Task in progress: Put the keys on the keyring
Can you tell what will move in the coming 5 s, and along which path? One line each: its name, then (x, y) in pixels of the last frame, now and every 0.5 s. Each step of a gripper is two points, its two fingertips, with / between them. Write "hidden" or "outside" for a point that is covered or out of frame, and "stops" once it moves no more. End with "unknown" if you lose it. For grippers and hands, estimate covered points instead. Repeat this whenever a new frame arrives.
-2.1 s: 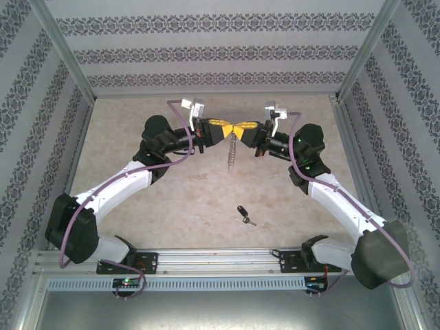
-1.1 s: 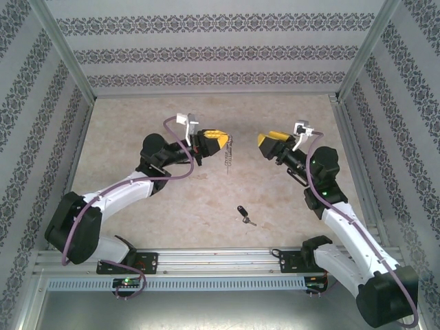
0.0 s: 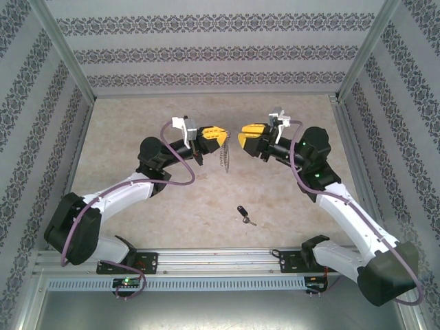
metal keyring plate with small rings: (225, 152) (227, 154) (228, 154) (229, 149) (235, 142) (231, 140) (230, 141) (227, 143) (229, 137) (231, 135) (229, 141)
robot's left gripper: (225, 133)/(226, 134) (228, 135)/(228, 135) (228, 135)/(228, 135) (220, 124)/(224, 133) (222, 126)/(225, 132) (225, 123)/(226, 129) (227, 122)/(229, 127) (228, 123)/(229, 127) (228, 123)/(228, 123) (230, 131)/(231, 131) (230, 137)/(230, 138)
robot's right gripper: (238, 136)/(242, 130) (231, 138)/(233, 133) (229, 137)/(229, 137) (236, 132)/(236, 132) (240, 119)/(240, 119) (235, 119)/(235, 119) (231, 120)/(231, 120) (231, 121)/(231, 121) (231, 121)/(231, 121) (252, 122)/(256, 115) (247, 135)/(250, 128)

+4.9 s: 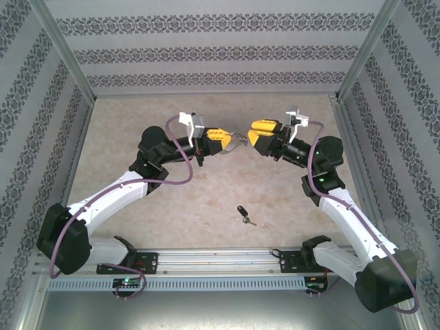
metal keyring plate with small rings: (230, 142) (228, 140) (210, 141) (208, 144) (208, 144) (208, 144) (208, 145) (211, 145) (217, 145) (225, 151) (225, 152)
silver key with black tag: (245, 215) (245, 215) (245, 215) (245, 215) (245, 215) hidden hidden hidden (243, 152) (239, 152) (236, 153)
robot's left gripper: (230, 137)/(230, 137) (227, 134)/(227, 134) (212, 132)/(213, 133) (210, 136)/(210, 136) (209, 136)/(210, 136) (210, 136)/(210, 137) (210, 137)/(211, 137) (211, 137)/(212, 138) (222, 138)/(223, 138) (232, 146)/(232, 147) (232, 148)/(233, 149)
robot's right gripper: (249, 132)/(252, 125) (248, 137)/(254, 133) (243, 187)/(252, 186) (244, 206)/(252, 205) (242, 214)/(248, 213) (243, 215)/(247, 214) (246, 216)/(246, 216) (245, 171)/(245, 171) (244, 149)/(244, 149) (240, 148)/(240, 148) (236, 149)/(237, 149)

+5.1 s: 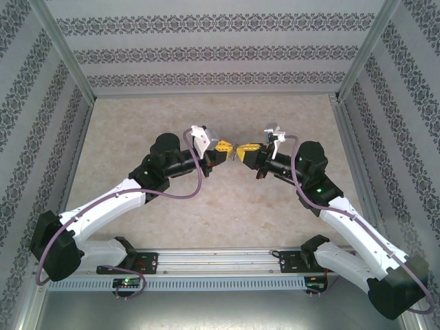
metal keyring plate with small rings: (225, 153) (226, 153) (226, 153) (232, 157) (237, 162) (243, 166) (232, 165) (236, 166) (248, 170) (237, 165) (244, 170)
silver key with black tag: (236, 153) (236, 153) (235, 153) (238, 153) (242, 152) (245, 152) (243, 153) (241, 153) (239, 154) (236, 155) (234, 156)
robot's left gripper: (232, 148)/(232, 149) (233, 149)/(233, 150) (233, 149)/(233, 150) (233, 151)/(233, 152) (233, 151)/(233, 152) (234, 150)/(234, 151) (234, 147)/(234, 148) (228, 143)/(233, 151) (231, 151)/(236, 158) (232, 158)/(238, 166) (229, 154)/(234, 161)
robot's right gripper: (238, 150)/(238, 150) (238, 150)/(238, 150) (237, 150)/(237, 150) (237, 148)/(237, 148) (238, 148)/(238, 148) (246, 147)/(246, 147) (245, 148)/(245, 148) (243, 148)/(243, 148) (239, 149)/(239, 149) (238, 150)/(238, 150) (235, 151)/(235, 151)

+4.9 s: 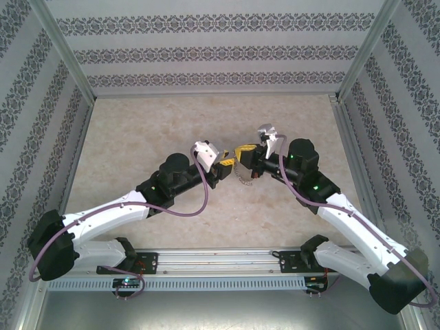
metal keyring plate with small rings: (245, 170) (236, 172) (232, 168) (237, 170) (238, 173) (236, 174) (239, 177) (240, 179) (241, 176) (242, 172) (243, 171)
robot's left gripper: (228, 154)/(234, 161) (228, 157)/(233, 164) (230, 159)/(236, 166) (230, 156)/(235, 162) (232, 156)/(234, 158) (233, 158)/(234, 159) (232, 159)/(233, 160) (232, 161)/(232, 162) (230, 157)/(230, 157) (226, 145)/(226, 145) (232, 148)/(232, 149)
robot's right gripper: (236, 151)/(236, 151) (235, 151)/(235, 151) (234, 152)/(234, 152) (233, 153)/(234, 153) (234, 153)/(234, 153) (235, 152)/(235, 152) (237, 152)/(237, 152) (238, 159)/(238, 159) (251, 148)/(257, 145) (246, 143)/(251, 138) (239, 146)/(243, 139)

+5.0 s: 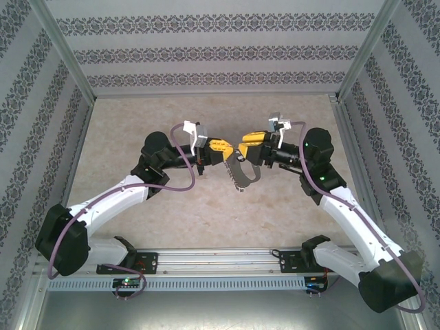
robot's left gripper: (232, 148)/(232, 149) (232, 150)/(233, 151) (232, 149)/(232, 152) (223, 133)/(228, 142) (226, 139)/(231, 145) (230, 142)/(234, 146) (232, 143)/(234, 147) stops
robot's right gripper: (240, 146)/(243, 139) (233, 150)/(234, 147) (235, 149)/(235, 149) (238, 148)/(239, 148) stops

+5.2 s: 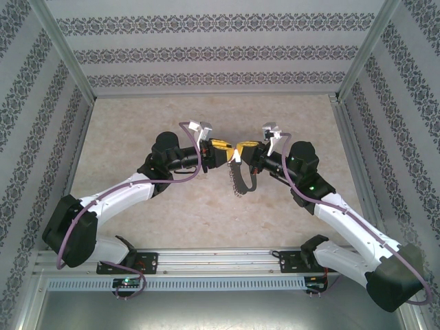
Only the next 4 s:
metal keyring plate with small rings: (242, 175) (242, 175) (239, 168) (225, 163) (232, 164) (237, 164) (237, 162) (233, 163) (228, 164)
robot's right gripper: (237, 146)/(237, 146) (237, 146)/(238, 146) (239, 146)/(245, 142) (247, 141)/(254, 137) (237, 149)/(242, 145) (235, 152)/(239, 148) (236, 150)/(236, 150) (243, 145)/(243, 145) (245, 147)/(245, 147)

